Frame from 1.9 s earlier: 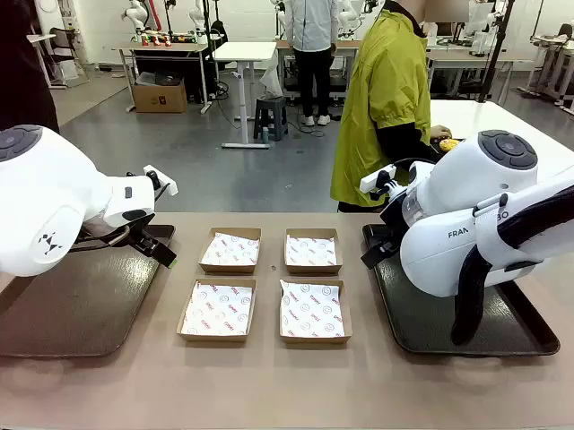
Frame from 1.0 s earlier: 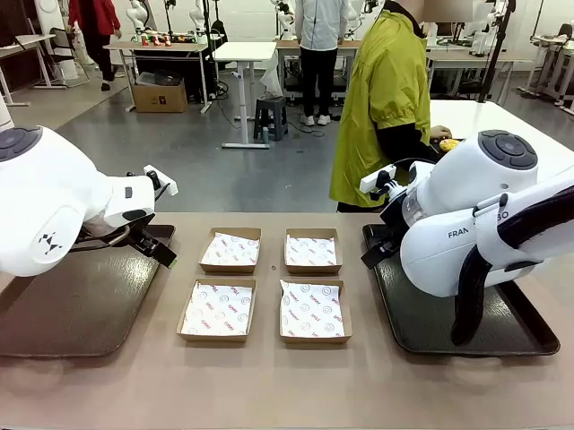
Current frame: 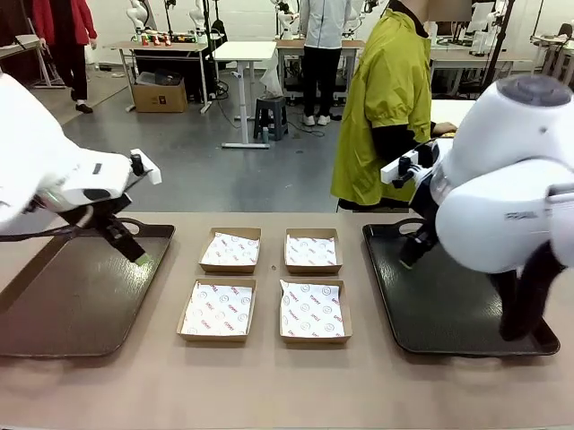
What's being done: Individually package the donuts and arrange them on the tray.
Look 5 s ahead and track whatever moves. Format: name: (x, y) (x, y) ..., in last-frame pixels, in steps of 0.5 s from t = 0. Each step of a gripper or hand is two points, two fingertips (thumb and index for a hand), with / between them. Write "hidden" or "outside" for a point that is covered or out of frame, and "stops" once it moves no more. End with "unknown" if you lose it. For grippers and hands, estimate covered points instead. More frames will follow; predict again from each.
yellow sprinkled donut: (452, 139) (451, 137) (424, 135) (390, 137) (342, 142) (320, 151) (314, 160) (300, 166) (289, 171) (287, 172) (300, 167)
dark purple sprinkled donut: hidden (430, 141) (399, 138) (360, 137) (308, 138) (283, 147) (273, 155) (256, 163) (244, 169) (243, 170) (257, 164)
chocolate sprinkled donut: hidden (451, 147) (417, 149) (371, 150) (311, 152) (279, 162) (264, 173) (249, 182) (239, 189) (238, 192) (252, 185)
red glazed donut: hidden hidden (438, 147) (404, 150) (347, 155) (317, 166) (309, 178) (297, 187) (288, 192) (286, 194) (299, 187)
small black serving tray: hidden (451, 146) (423, 147) (382, 149) (328, 152) (299, 164) (288, 174) (273, 182) (263, 188) (262, 189) (276, 182)
hand on the left: outside (423, 148)/(419, 155) (383, 144)/(378, 151) (337, 140)/(330, 147) (279, 140)/(273, 147) (250, 148)/(243, 155) (234, 155)/(228, 162) (214, 164)/(208, 171) (201, 170)/(195, 178) (200, 173)/(195, 181) (217, 166)/(211, 174)
hand on the right: (448, 132)/(457, 130) (451, 127)/(460, 128) (445, 131)/(450, 135) (417, 139)/(425, 144) (368, 146)/(379, 152) (350, 157)/(359, 165) (348, 166)/(358, 175) (335, 173)/(346, 180) (324, 177)/(336, 183) (323, 177)/(334, 184) (335, 173)/(346, 180)
robot's left gripper: (143, 261)/(121, 235) (100, 254)/(80, 224) (112, 245)/(90, 227) (75, 200)/(77, 225) (37, 196)/(50, 240) (14, 199)/(27, 243) (21, 203)/(33, 246) stops
robot's right gripper: (436, 238)/(405, 263) (475, 237)/(444, 272) (457, 248)/(426, 267) (480, 247)/(475, 226) (519, 252)/(530, 209) (539, 253)/(545, 209) stops

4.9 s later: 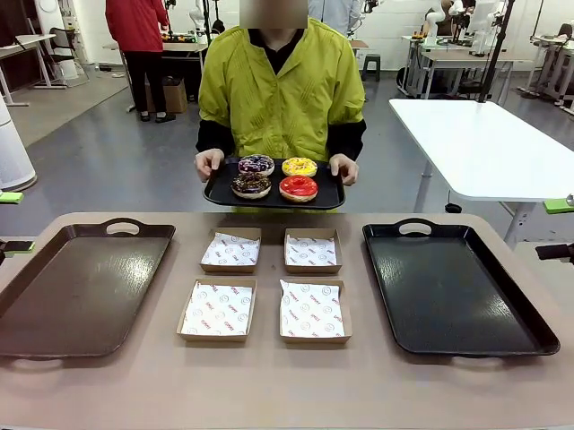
paper-lined cardboard box: (313, 251) (313, 251) (313, 251) (313, 251) (313, 251) (313, 251) (313, 251) (313, 251) (312, 251) (312, 251) (319, 237)
yellow sprinkled donut: (299, 168) (305, 164) (310, 161) (310, 160) (310, 159) (310, 158) (309, 158) stops
dark purple sprinkled donut: (256, 165) (263, 162) (269, 160) (269, 158) (269, 157) stops
chocolate sprinkled donut: (250, 185) (259, 181) (266, 177) (267, 175) (267, 173) stops
red glazed donut: (298, 188) (306, 184) (311, 180) (312, 177) (312, 175) (312, 174) stops
small black serving tray: (274, 183) (283, 179) (289, 176) (290, 174) (290, 173) stops
hand on the left: (215, 167)/(209, 175) (225, 165)/(218, 172) (231, 166)/(224, 171) (232, 168)/(225, 172) (232, 168)/(225, 172) (231, 168)/(224, 172) (231, 168)/(224, 171) (231, 168)/(224, 172) (231, 167)/(224, 170) stops
hand on the right: (335, 173)/(345, 180) (339, 171)/(350, 177) (344, 170)/(355, 175) (347, 170)/(356, 174) (346, 170)/(355, 173) (346, 169)/(355, 173) outside outside outside outside (343, 162)/(349, 166)
robot's right gripper: (538, 254)/(544, 210) (516, 228)/(511, 187) (428, 201)/(393, 179) (385, 238)/(342, 235) (381, 240)/(338, 238) (381, 241)/(338, 239) (357, 246)/(320, 245) (338, 246)/(322, 246) (337, 249)/(334, 249) (337, 249)/(336, 249) (341, 234)/(341, 234)

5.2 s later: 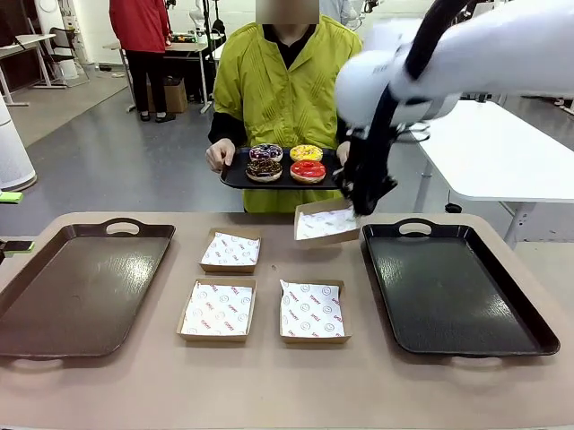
paper-lined cardboard box: (326, 223) (374, 204) (421, 197) (421, 197) (421, 197) (421, 198) (421, 199) (421, 199) (421, 200) (421, 200) (428, 198)
yellow sprinkled donut: (306, 154) (305, 156) (307, 159) (307, 155) (341, 147) (368, 154) (385, 172) (403, 191) (410, 198) (410, 198) (417, 196)
dark purple sprinkled donut: (265, 153) (265, 159) (266, 161) (269, 161) (273, 163) (276, 165) (276, 166) (276, 168) (265, 169) (252, 169) (253, 169)
chocolate sprinkled donut: (264, 170) (264, 176) (265, 179) (268, 179) (275, 181) (278, 183) (279, 184) (279, 185) (266, 185) (252, 186) (252, 187)
red glazed donut: (308, 171) (308, 174) (309, 176) (312, 177) (320, 179) (323, 180) (324, 181) (324, 182) (311, 184) (298, 186) (300, 187)
small black serving tray: (286, 168) (286, 173) (288, 176) (291, 176) (297, 178) (300, 179) (300, 181) (300, 182) (288, 183) (274, 184) (276, 185)
hand on the left: (228, 163)/(221, 168) (238, 150)/(222, 160) (294, 156)/(309, 158) (302, 157)/(318, 160) (331, 151)/(349, 154) (324, 152)/(338, 155) (290, 157)/(294, 163) (257, 162)/(251, 171) (221, 172)/(217, 183) (211, 176)/(206, 183) (212, 176)/(207, 183)
hand on the right: (343, 162)/(349, 166) (344, 166)/(352, 170) (345, 168)/(352, 171) (348, 169)/(355, 173) (354, 170)/(361, 174) (357, 172)/(365, 175) (358, 173)/(365, 176) (359, 175)/(366, 178) (348, 177)/(355, 180) (335, 178)/(343, 182) (337, 179)/(345, 183)
robot's right gripper: (356, 216)/(356, 216) (406, 197)/(406, 197) (452, 191)/(451, 191) stops

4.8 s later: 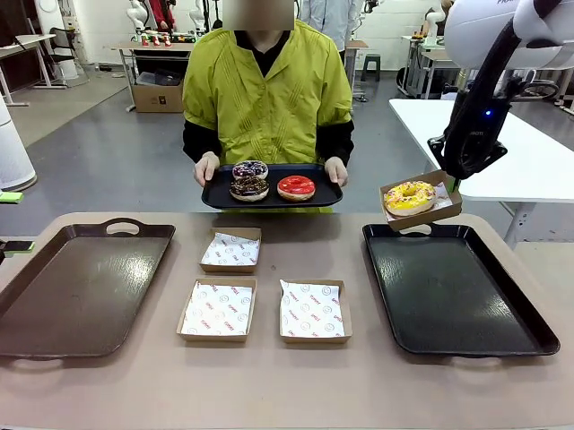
paper-lined cardboard box: (421, 200) (439, 195) (470, 193) (487, 203) (483, 208) (479, 210) (458, 218) (431, 226) (424, 228) (417, 233) (409, 240)
yellow sprinkled donut: (410, 198) (427, 193) (456, 193) (472, 201) (467, 207) (464, 209) (445, 215) (419, 223) (413, 225) (407, 230) (401, 237)
dark purple sprinkled donut: (249, 170) (258, 167) (267, 164) (272, 161) (274, 160) stops
chocolate sprinkled donut: (248, 188) (259, 184) (269, 181) (274, 178) stops
red glazed donut: (296, 188) (305, 184) (314, 181) (319, 179) stops
small black serving tray: (272, 186) (281, 183) (291, 180) (296, 178) stops
hand on the left: (208, 177)/(204, 185) (217, 174)/(213, 181) (226, 171)/(222, 178) (232, 168)/(228, 175) (233, 166)/(228, 173) (233, 164)/(227, 171) (234, 164)/(228, 171) stops
hand on the right: (334, 180)/(342, 184) (343, 177)/(350, 181) (351, 173)/(358, 178) (355, 170)/(362, 176) stops
robot's left gripper: (21, 202)/(32, 246) (44, 204)/(47, 246) (96, 190)/(72, 225) (158, 202)/(118, 218) (181, 235)/(140, 238) (177, 228)/(135, 232) (202, 216)/(165, 214) (209, 232)/(176, 228) (210, 234)/(177, 232) (211, 234)/(178, 232) (218, 242)/(184, 241)
robot's right gripper: (452, 191)/(451, 191) (462, 185)/(462, 185) (512, 184)/(511, 184) (526, 199)/(525, 199) (513, 203)/(513, 202) (515, 202)/(515, 202) (490, 215)/(490, 215) (453, 224)/(453, 224) (447, 228)/(447, 228) (450, 230)/(449, 230) (437, 237)/(437, 237)

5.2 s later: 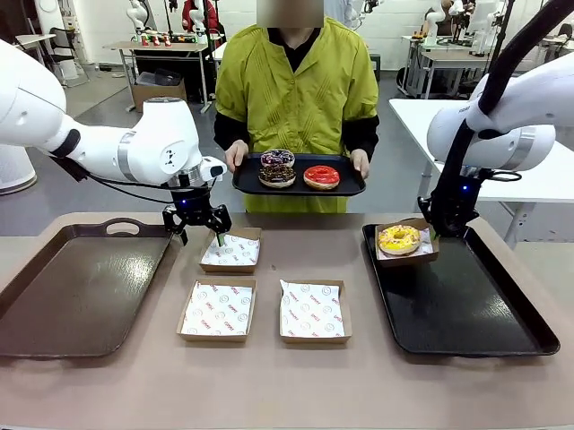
paper-lined cardboard box: (231, 250) (231, 250) (228, 250) (224, 245) (224, 231) (227, 196) (236, 175) stops
dark purple sprinkled donut: (277, 159) (277, 159) (276, 159) (275, 158) (273, 157) (270, 154) (271, 155) (267, 154) (261, 153) (256, 151) (249, 163)
hand on the left: (238, 164)/(232, 170) (237, 164)/(232, 170) (236, 164)/(231, 171) (235, 163)/(230, 170) (233, 162)/(227, 167) (232, 156)/(225, 162) (257, 134)/(249, 145) (256, 134)/(255, 144) (248, 140)/(255, 148) (240, 147)/(254, 152) (246, 138)/(250, 146)
robot's left gripper: (220, 244)/(187, 243) (207, 247)/(201, 247) (208, 249)/(196, 249) (202, 248)/(202, 248) (201, 234)/(201, 234) (200, 188)/(200, 188) (210, 167)/(210, 167) stops
robot's right gripper: (433, 239)/(432, 239) (449, 240)/(416, 233) (447, 240)/(419, 234) (454, 238)/(416, 230) (471, 233)/(433, 216) (567, 195)/(549, 149) outside (568, 226)/(572, 182) stops

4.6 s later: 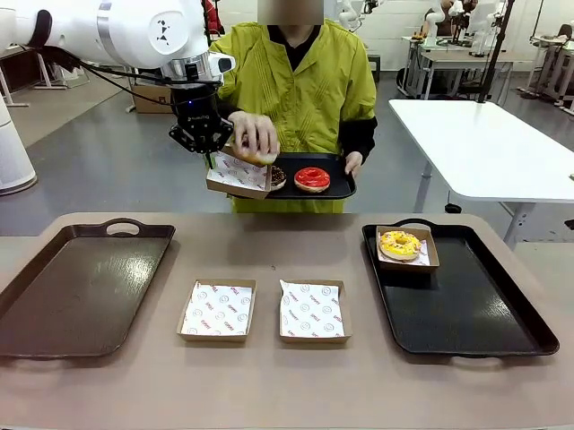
paper-lined cardboard box: (239, 172) (239, 173) (239, 174) (239, 174) (239, 175) (203, 184) (159, 196) (123, 206) (120, 213) (116, 219) (112, 230)
dark purple sprinkled donut: (255, 150) (248, 167) (244, 177) (244, 177) (244, 177) (209, 188) (166, 200) (130, 212) (126, 218) (123, 224) (118, 235)
chocolate sprinkled donut: (268, 178) (270, 181) (268, 182) (261, 183) (253, 184) (258, 181) (266, 179) (273, 177) stops
red glazed donut: (311, 179) (313, 181) (312, 182) (306, 184) (299, 185) (304, 183) (312, 180) (319, 178) stops
small black serving tray: (290, 176) (291, 178) (290, 180) (283, 181) (276, 182) (281, 181) (289, 178) (295, 176) stops
hand on the left: (239, 148)/(254, 152) (248, 135)/(249, 145) (246, 135)/(240, 147) (229, 152)/(224, 162) (212, 169)/(208, 178) (216, 170)/(212, 178) (226, 168)/(221, 175) (234, 167)/(228, 173) stops
hand on the right: (347, 172)/(353, 176) (348, 173)/(355, 177) (346, 173)/(354, 178) (340, 175)/(348, 179) (334, 176)/(342, 181) (339, 175)/(347, 179) (348, 173)/(355, 177) (354, 171)/(362, 176) (356, 172)/(363, 176) (357, 173)/(364, 177) outside
robot's left gripper: (212, 166)/(211, 166) (212, 166)/(211, 166) (212, 166)/(211, 166) (212, 166)/(211, 166) (212, 166)/(211, 166) (198, 164)/(197, 164) (117, 170)/(117, 170) (97, 203)/(96, 203) (90, 211)/(90, 211) (90, 211)/(90, 211) (81, 218)/(80, 218)
robot's right gripper: (571, 227)/outside (571, 227)/outside (571, 227)/outside (571, 227)/outside (571, 227)/outside (560, 218)/(558, 175) (508, 196)/(484, 160) (446, 232)/(414, 207) (441, 239)/(408, 215) (442, 239)/(409, 214) (411, 252)/(370, 240)

